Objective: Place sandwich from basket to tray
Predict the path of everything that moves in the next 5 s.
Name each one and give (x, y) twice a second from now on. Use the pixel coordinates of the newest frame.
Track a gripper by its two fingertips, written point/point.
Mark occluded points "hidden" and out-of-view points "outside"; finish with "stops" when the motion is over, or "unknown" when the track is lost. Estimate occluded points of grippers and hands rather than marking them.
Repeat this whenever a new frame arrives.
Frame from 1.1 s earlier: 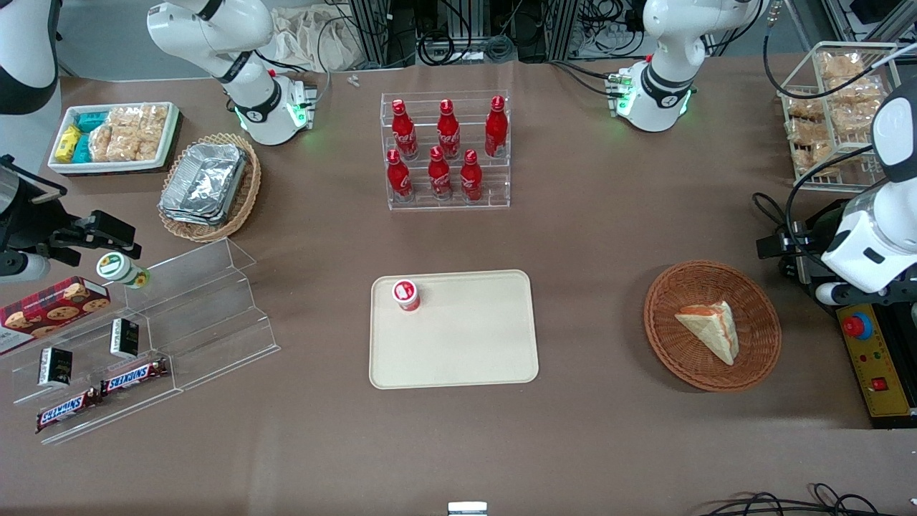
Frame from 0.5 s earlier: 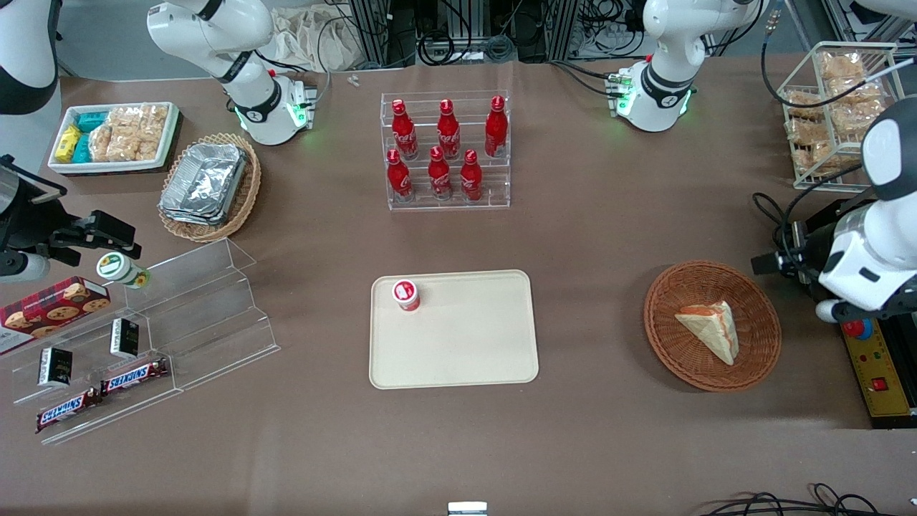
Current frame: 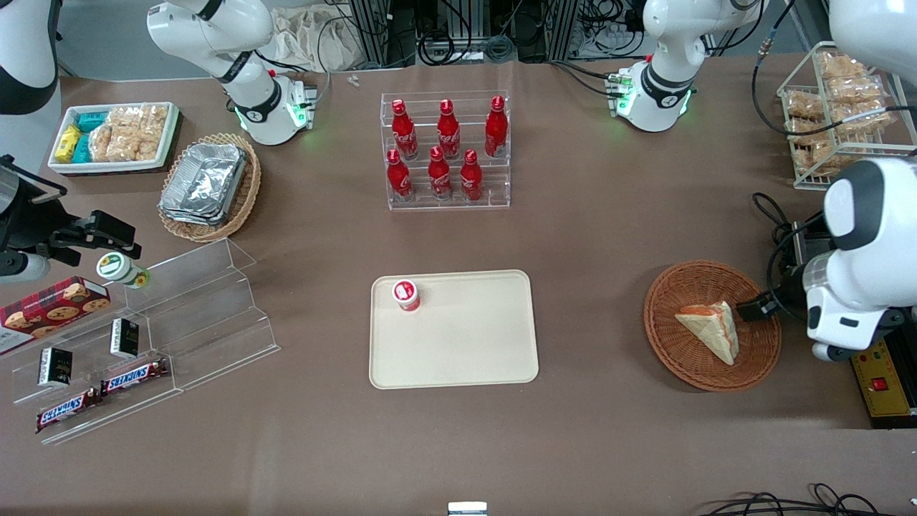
triangular sandwich: (712, 328) (712, 328) (712, 328) (712, 328) (712, 328) (712, 328) (718, 325) (744, 310) (730, 293) (604, 294) hidden
gripper: (742, 312)/(781, 288) (721, 321)/(753, 293) (715, 323)/(744, 296) (714, 326)/(743, 300) (711, 330)/(739, 304) (707, 332)/(730, 308) (712, 324)/(721, 315) (741, 312)/(748, 307) (730, 286)/(739, 282) (599, 275)/(608, 275) (533, 304)/(542, 305)

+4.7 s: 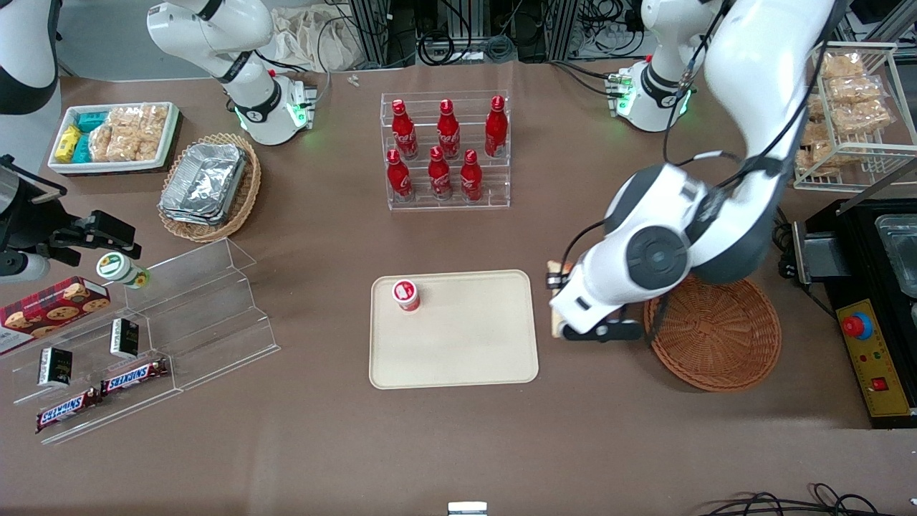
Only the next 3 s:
triangular sandwich: (560, 298) hidden hidden hidden hidden hidden (510, 330)
gripper: (568, 287)/(578, 287) (520, 309)/(528, 309) (511, 319)/(519, 319) (501, 323)/(529, 321) (497, 328)/(537, 324) (553, 324)/(599, 318) (648, 289)/(699, 285)

